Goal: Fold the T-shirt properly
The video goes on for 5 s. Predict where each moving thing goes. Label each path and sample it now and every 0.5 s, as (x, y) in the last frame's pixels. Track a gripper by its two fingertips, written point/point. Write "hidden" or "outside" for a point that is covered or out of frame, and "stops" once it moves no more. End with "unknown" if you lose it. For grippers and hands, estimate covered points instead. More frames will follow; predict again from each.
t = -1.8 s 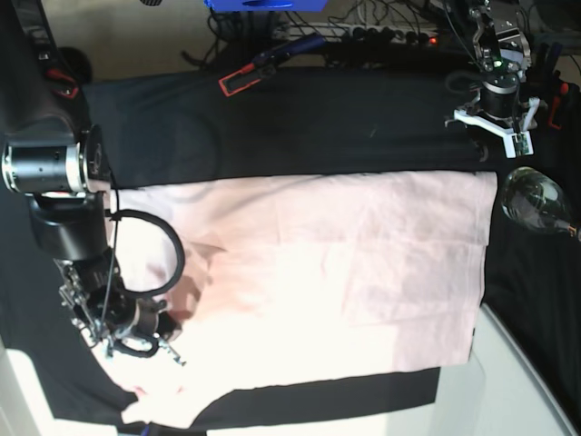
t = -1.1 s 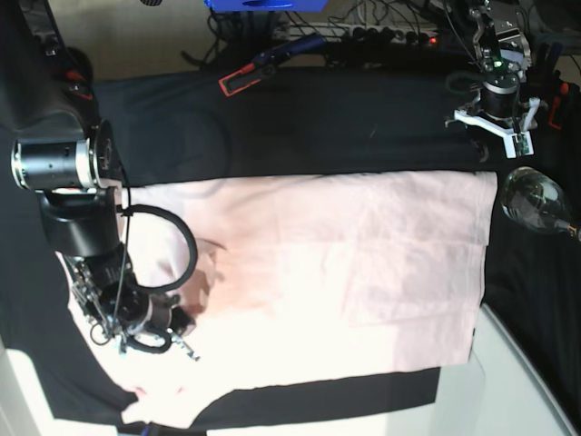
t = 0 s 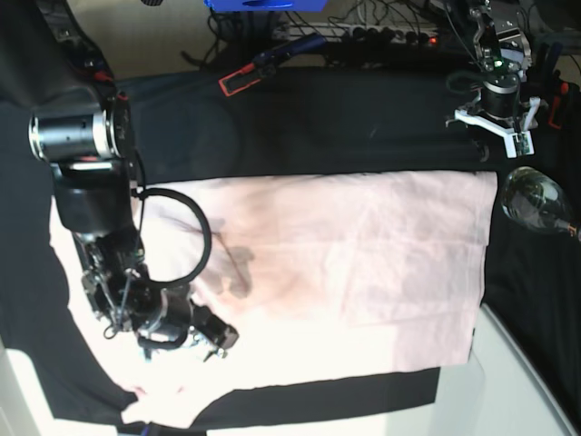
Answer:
robot's left gripper: (499, 146)/(476, 150) (498, 135)/(475, 139) (474, 132)/(471, 133) (473, 137)/(472, 137) (476, 145)/(475, 145) (495, 178)/(495, 178) (493, 207)/(493, 207) (480, 220)/(480, 220) (479, 223)/(478, 223) (478, 199)/(478, 199) (489, 210)/(489, 210)
robot's right gripper: (232, 338)/(212, 320) (96, 265)/(93, 260) (51, 202)/(48, 198) (34, 186)/(33, 185) (62, 184)/(62, 184) (78, 243)/(78, 242) (62, 254)/(62, 254) (62, 295)/(62, 295) (106, 296)/(106, 296) (96, 271)/(96, 271) (84, 247)/(84, 247)

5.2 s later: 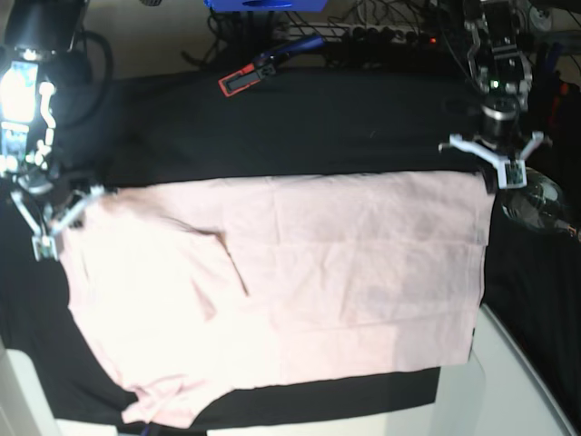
robot's left gripper: (485, 185)/(485, 185) (490, 198)/(487, 198) (481, 197)/(481, 197) (478, 181)/(478, 181) (493, 209)/(493, 209) (482, 149)/(475, 152) (484, 128)/(472, 137) (476, 127)/(466, 136) (477, 128)/(466, 137) (480, 138)/(469, 147) (479, 145)/(468, 154)
robot's right gripper: (83, 224)/(82, 224) (77, 235)/(77, 235) (94, 221)/(94, 221) (93, 217)/(93, 217) (90, 234)/(90, 234) (81, 221)/(68, 217) (66, 182)/(61, 173) (71, 195)/(69, 185) (56, 203)/(54, 191) (64, 217)/(63, 205) (72, 212)/(71, 200)

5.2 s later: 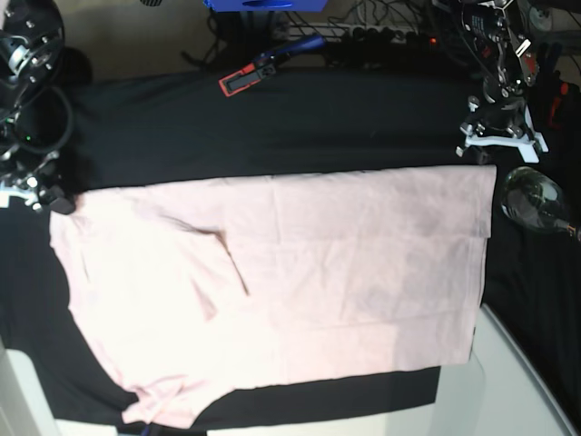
pale pink T-shirt: (268, 283) (268, 283) (268, 283) (268, 283) (268, 283) (267, 283) (267, 282) (265, 279) (257, 271) (250, 262) (248, 248)
robot's left gripper: (480, 147)/(469, 157) (475, 157)/(465, 167) (475, 163)/(465, 173) (474, 164)/(464, 174) (473, 169)/(463, 180) (468, 170)/(466, 173) (466, 166)/(465, 167) (462, 155)/(461, 156) (459, 143)/(458, 144) (450, 129)/(449, 130) (458, 114)/(457, 115)
robot's right gripper: (72, 212)/(71, 200) (72, 212)/(71, 200) (72, 212)/(70, 200) (72, 212)/(71, 200) (75, 210)/(74, 199) (78, 211)/(77, 203) (72, 205)/(72, 204) (67, 194)/(67, 193) (51, 174)/(51, 172) (49, 162)/(49, 160) (43, 136)/(43, 134)

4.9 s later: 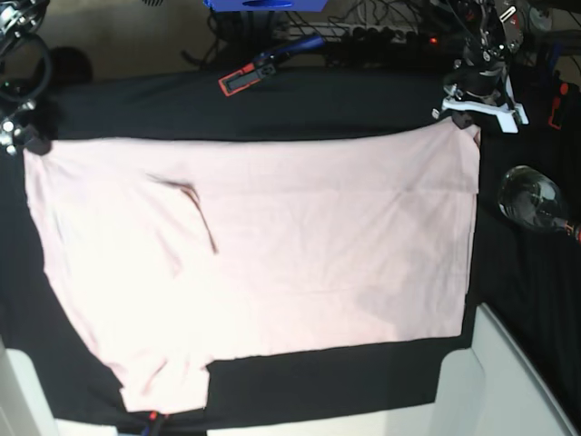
pale pink T-shirt: (249, 252) (247, 234) (246, 223) stops
robot's left gripper: (455, 116)/(454, 117) (461, 109)/(460, 109) (472, 93)/(471, 94) (470, 99)/(469, 100) (492, 97)/(477, 105) (494, 101)/(479, 109) (498, 153)/(482, 160) (511, 184)/(494, 191) (494, 205)/(475, 210) (497, 199)/(479, 204) (501, 188)/(482, 191)
robot's right gripper: (46, 145)/(46, 144) (37, 129)/(36, 128) (37, 128)/(37, 127) (37, 128)/(37, 127) (30, 142)/(26, 128) (26, 131)/(23, 117) (4, 203)/outside (34, 227)/(25, 215) (79, 271)/(54, 267) (86, 283)/(48, 285) (83, 263)/(46, 259)

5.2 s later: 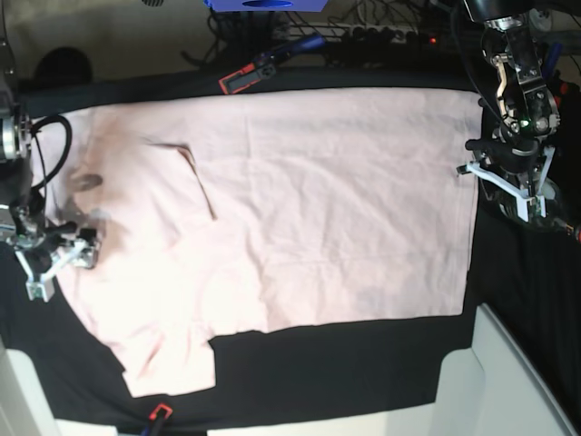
clear glass bottle with orange cap: (536, 201) (536, 211) (532, 225) (531, 225) (531, 227) (528, 233) stops
robot's left gripper: (502, 183)/(483, 187) (533, 179)/(517, 187) (493, 197)/(475, 205) (496, 224)/(480, 233) (480, 237)/(464, 246) (463, 243)/(458, 246) (461, 237)/(460, 238) (466, 229)/(466, 230) (466, 229)/(465, 230) (466, 229)/(465, 230) (459, 229)/(458, 230)
robot's right gripper: (94, 262)/(57, 258) (85, 268)/(48, 265) (87, 272)/(50, 268) (90, 266)/(53, 263) (92, 259)/(55, 257) (91, 272)/(54, 270) (92, 303)/(55, 300) (84, 263)/(47, 259) (96, 260)/(59, 256) (86, 261)/(72, 260) (72, 262)/(70, 262)

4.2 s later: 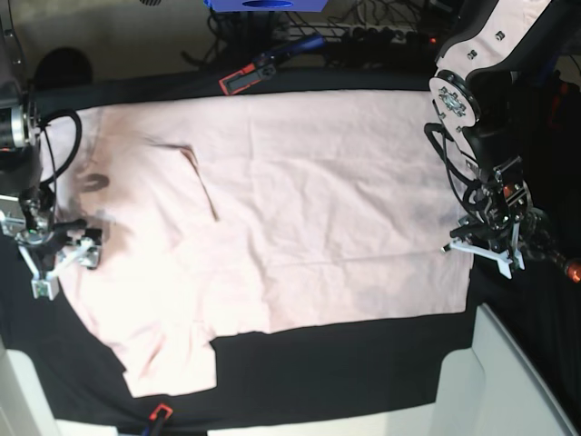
pale pink T-shirt: (246, 223) (243, 220) (240, 218) stops
robot's left gripper: (466, 229)/(465, 230) (464, 229)/(463, 230) (460, 216)/(459, 216) (477, 208)/(477, 208) (476, 214)/(476, 214) (490, 220)/(467, 227) (453, 236)/(431, 248) (456, 242)/(446, 249) (444, 246)/(444, 246) (456, 237)/(456, 237) (462, 235)/(438, 246)
robot's right gripper: (98, 260)/(61, 256) (78, 261)/(76, 260) (63, 267)/(61, 267) (62, 265)/(60, 264) (56, 265)/(54, 264) (58, 258)/(56, 258) (57, 258)/(55, 257) (57, 257)/(55, 257) (57, 258)/(55, 257) (58, 257)/(56, 257) (64, 255)/(62, 255)

